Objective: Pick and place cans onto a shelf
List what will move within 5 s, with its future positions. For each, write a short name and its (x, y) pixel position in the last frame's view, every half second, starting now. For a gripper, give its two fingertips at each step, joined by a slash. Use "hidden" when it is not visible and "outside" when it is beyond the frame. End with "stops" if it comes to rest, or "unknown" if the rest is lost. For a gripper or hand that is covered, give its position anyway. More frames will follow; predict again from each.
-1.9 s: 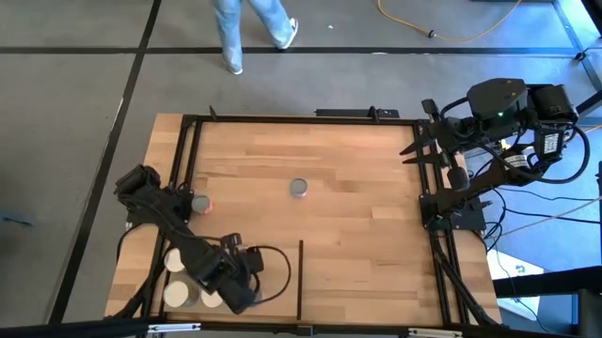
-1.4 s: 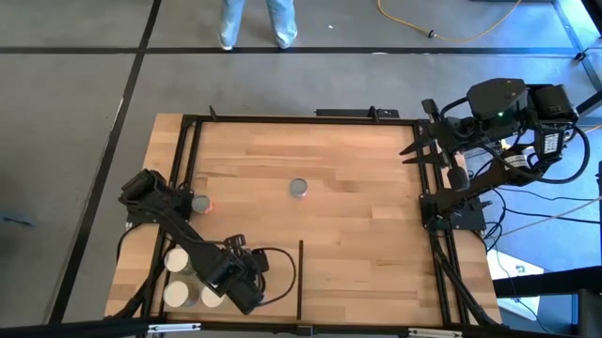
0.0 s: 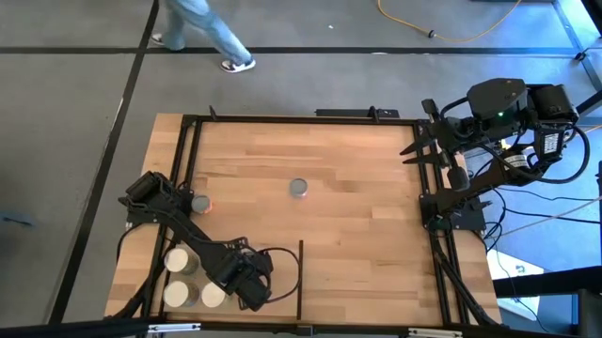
robot's left gripper: (251, 271)/(252, 275) (255, 264)/(255, 268) (256, 233)/(258, 237) (255, 207)/(256, 211) (253, 195)/(255, 199) stops
robot's right gripper: (402, 164)/(399, 156) (402, 163)/(399, 156) (373, 172)/(372, 165) (331, 162)/(331, 156) (317, 179)/(315, 174) (309, 197)/(306, 193) (303, 197)/(300, 193) (302, 199)/(299, 196) (297, 197)/(297, 196) (296, 195)/(295, 195) (288, 202)/(288, 201)

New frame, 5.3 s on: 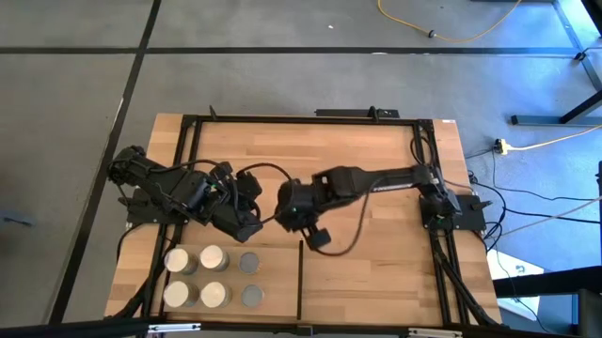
silver-topped can: hidden (288, 233) (286, 234) (282, 236) (282, 237) (282, 237) (282, 237) (290, 238) (299, 240) (307, 241) (325, 253)
robot's left gripper: (254, 192)/(256, 196) (254, 207)/(254, 211) (271, 224)/(269, 229) (270, 241)/(267, 244) (272, 245)/(269, 248) (272, 244)/(269, 247) (263, 234)/(260, 238) (253, 223)/(252, 227) stops
robot's right gripper: (291, 224)/(291, 223) (294, 246)/(294, 246) (293, 245)/(293, 245) (294, 250)/(294, 250) (290, 251)/(290, 251) (291, 252)/(291, 252) (289, 249)/(289, 249) (283, 268)/(282, 268) (283, 275)/(283, 275) (311, 255)/(311, 255) (342, 266)/(342, 265)

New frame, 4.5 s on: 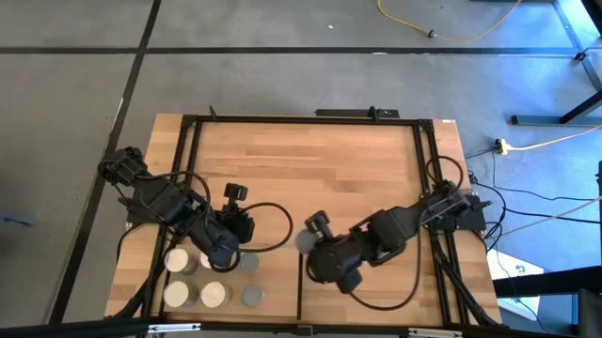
silver-topped can: (307, 241) (325, 253) (342, 264) (336, 246) (334, 227) (347, 211) hidden (328, 265) (311, 281) (296, 294) (296, 295)
robot's left gripper: (252, 224)/(251, 228) (252, 224)/(251, 228) (252, 224)/(251, 229) (248, 231)/(247, 235) (238, 227)/(237, 232) (236, 222)/(235, 226) (229, 207)/(229, 212) (226, 202)/(226, 207) stops
robot's right gripper: (311, 255)/(311, 255) (342, 266)/(342, 265) (350, 276)/(350, 276) (345, 267)/(345, 266) (333, 242)/(333, 242) (354, 225)/(354, 224) (345, 249)/(345, 249) (326, 275)/(326, 275) (308, 291)/(308, 291) (296, 306)/(296, 305) (297, 307)/(296, 304)

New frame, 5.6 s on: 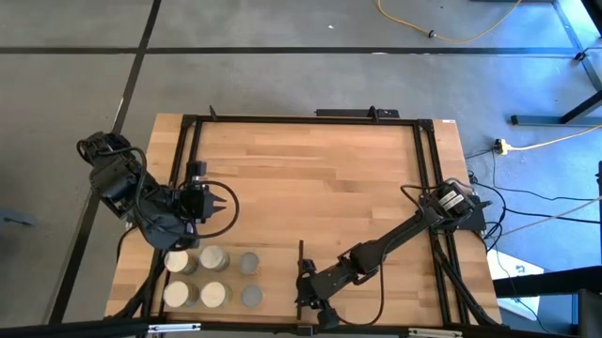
robot's right gripper: (297, 308)/(295, 304) (314, 296)/(313, 292) (323, 296)/(322, 293) (322, 292)/(321, 287) (321, 293)/(321, 288) (319, 295)/(319, 290) (315, 293)/(315, 292) (319, 290)/(320, 289) (323, 286)/(323, 285) (333, 277)/(333, 277) (343, 270)/(343, 269)

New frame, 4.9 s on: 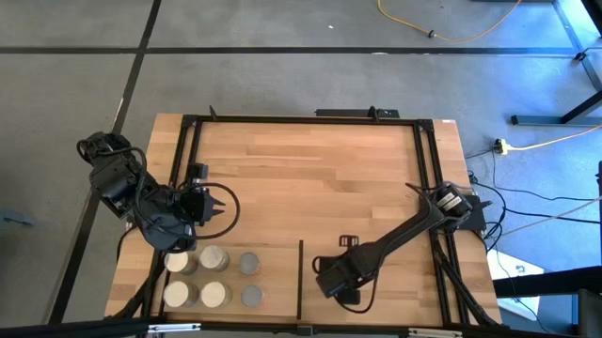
orange can with grey top: (252, 296) (252, 296) (252, 296) (252, 296) (252, 296) (254, 296) (261, 296) (268, 296) (274, 297) (270, 295) (266, 294)
grey-topped can: (249, 263) (249, 263) (249, 263) (249, 263) (249, 263) (251, 263) (258, 263) (265, 264) (271, 264) (267, 262) (262, 260)
clear shelf with black edges: (233, 282) (233, 282) (233, 282) (233, 282) (233, 282) (235, 282) (242, 281) (249, 281) (255, 281) (251, 279) (247, 278)
tall white-topped can: (181, 294) (181, 294) (181, 294) (181, 294) (181, 294) (182, 294) (190, 293) (197, 292) (203, 291) (199, 292) (195, 292)
tall white-topped can: (215, 295) (215, 295) (215, 295) (215, 295) (215, 295) (217, 295) (224, 294) (232, 294) (238, 294) (234, 293) (230, 292)
tall white-topped can: (181, 261) (181, 261) (181, 261) (181, 261) (181, 261) (182, 261) (190, 260) (199, 259) (205, 258) (200, 259) (195, 259)
tall white-topped can: (214, 258) (214, 258) (214, 258) (214, 258) (214, 258) (216, 258) (223, 258) (231, 258) (237, 257) (233, 257) (228, 256)
robot's right gripper: (343, 271)/(343, 270) (319, 276)/(319, 276) (296, 284)/(296, 283) (291, 286)/(291, 285) (288, 288)/(288, 283) (300, 290)/(299, 285) (326, 296)/(325, 291) (335, 294)/(334, 289) (340, 296)/(338, 291) (330, 300)/(328, 294) (333, 295)/(330, 289)

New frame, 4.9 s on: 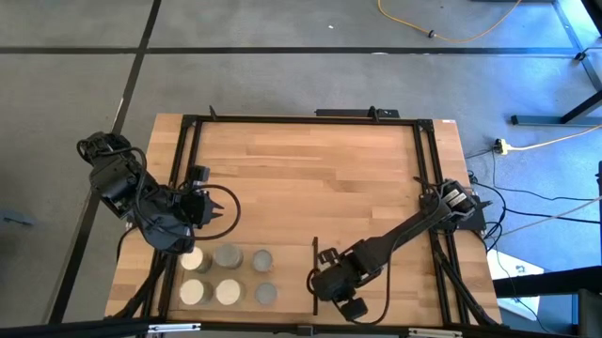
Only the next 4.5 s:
robot's right gripper: (333, 295)/(331, 290) (340, 291)/(337, 285) (346, 287)/(344, 281) (337, 290)/(336, 285) (336, 286)/(336, 281) (336, 286)/(336, 281) (334, 287)/(334, 282) (331, 284)/(331, 283) (333, 283)/(333, 283) (329, 290)/(329, 289)

